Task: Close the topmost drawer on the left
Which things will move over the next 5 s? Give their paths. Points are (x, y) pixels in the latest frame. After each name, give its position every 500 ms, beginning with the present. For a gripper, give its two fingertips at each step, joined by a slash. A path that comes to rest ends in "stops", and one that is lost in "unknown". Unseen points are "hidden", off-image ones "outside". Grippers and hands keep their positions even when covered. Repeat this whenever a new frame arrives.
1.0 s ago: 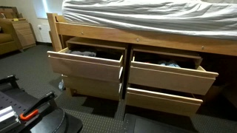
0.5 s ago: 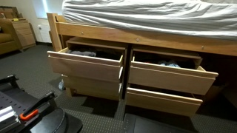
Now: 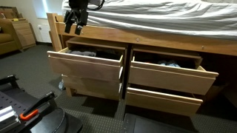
wooden drawer: (87, 65) (87, 65) (87, 65) (87, 65) (87, 65) (87, 65) (87, 65) (88, 64) (90, 62) (92, 60) (93, 59)
black robot gripper: (67, 33)/(77, 35) (80, 47)/(86, 50) (93, 61)/(94, 66) (99, 63)/(99, 67) (122, 81)/(124, 88) (116, 80)/(117, 86) (109, 80)/(109, 84) (104, 77)/(103, 80) (101, 69)/(101, 72) (100, 68)/(100, 70) (99, 66)/(99, 68)

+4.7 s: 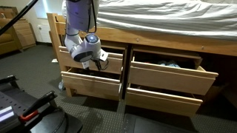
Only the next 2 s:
wooden drawer: (92, 59) (93, 59) (95, 58) (96, 57) (97, 56)
black robot gripper: (100, 68)/(100, 71) (98, 64)/(98, 67) (97, 61)/(97, 63) (98, 57)/(98, 59) (100, 55)/(100, 56)

